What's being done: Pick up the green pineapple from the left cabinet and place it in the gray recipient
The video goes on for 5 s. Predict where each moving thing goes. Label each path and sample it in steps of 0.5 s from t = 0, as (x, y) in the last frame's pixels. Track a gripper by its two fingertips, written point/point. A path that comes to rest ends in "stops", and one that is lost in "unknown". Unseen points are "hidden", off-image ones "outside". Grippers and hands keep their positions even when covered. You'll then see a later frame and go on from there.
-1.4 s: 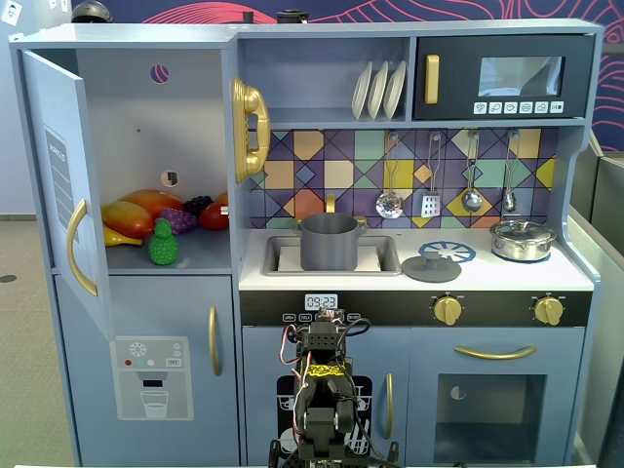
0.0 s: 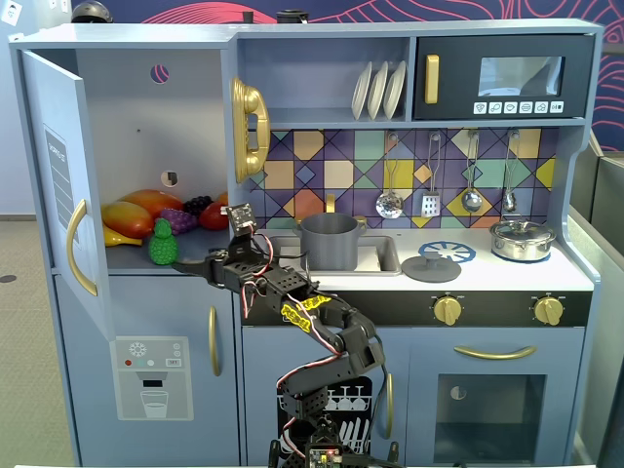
green toy pineapple: (163, 244) (163, 244) (163, 244) (162, 243) (155, 238) (204, 213) hidden hidden hidden hidden (324, 241)
black robot gripper: (172, 265)/(179, 261) (154, 253)/(196, 239) (147, 254)/(188, 241) (138, 256)/(180, 243) (136, 250)/(169, 241) (190, 224)/(218, 215) (265, 206)/(291, 201) (306, 203)/(334, 203) (305, 215)/(334, 215) (308, 259)/(326, 259) (321, 306)/(329, 306)

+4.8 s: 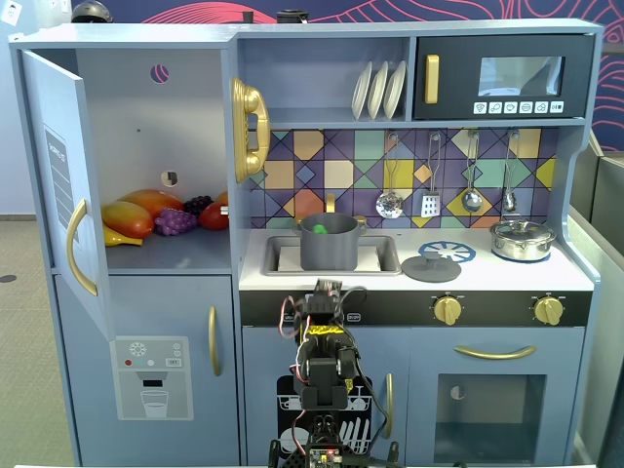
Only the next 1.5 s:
black robot gripper: (321, 303)/(329, 303) (322, 310)/(329, 310) (324, 317)/(330, 317) (325, 323)/(331, 323)

